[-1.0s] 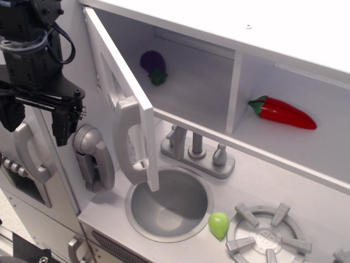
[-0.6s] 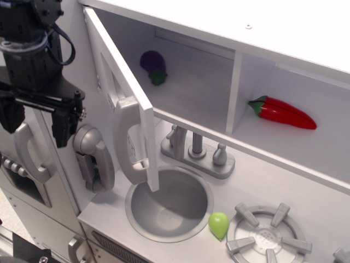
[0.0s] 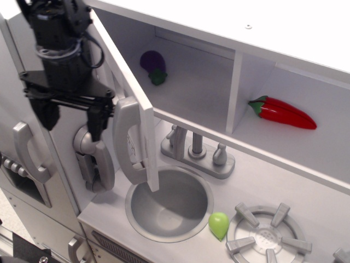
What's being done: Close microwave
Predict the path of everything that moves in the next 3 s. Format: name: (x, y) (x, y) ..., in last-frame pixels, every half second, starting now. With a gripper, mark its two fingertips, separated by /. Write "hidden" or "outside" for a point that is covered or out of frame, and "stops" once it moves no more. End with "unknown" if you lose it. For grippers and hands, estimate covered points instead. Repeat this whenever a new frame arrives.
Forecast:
white microwave door: (121, 96) (132, 92) (148, 84) (158, 77) (162, 73) stops
black robot gripper: (49, 130)/(96, 141) (77, 119)/(122, 128) (102, 112)/(147, 119) (116, 101)/(161, 106) (124, 99)/(168, 101) (114, 107)/(158, 112) (92, 121)/(136, 129)

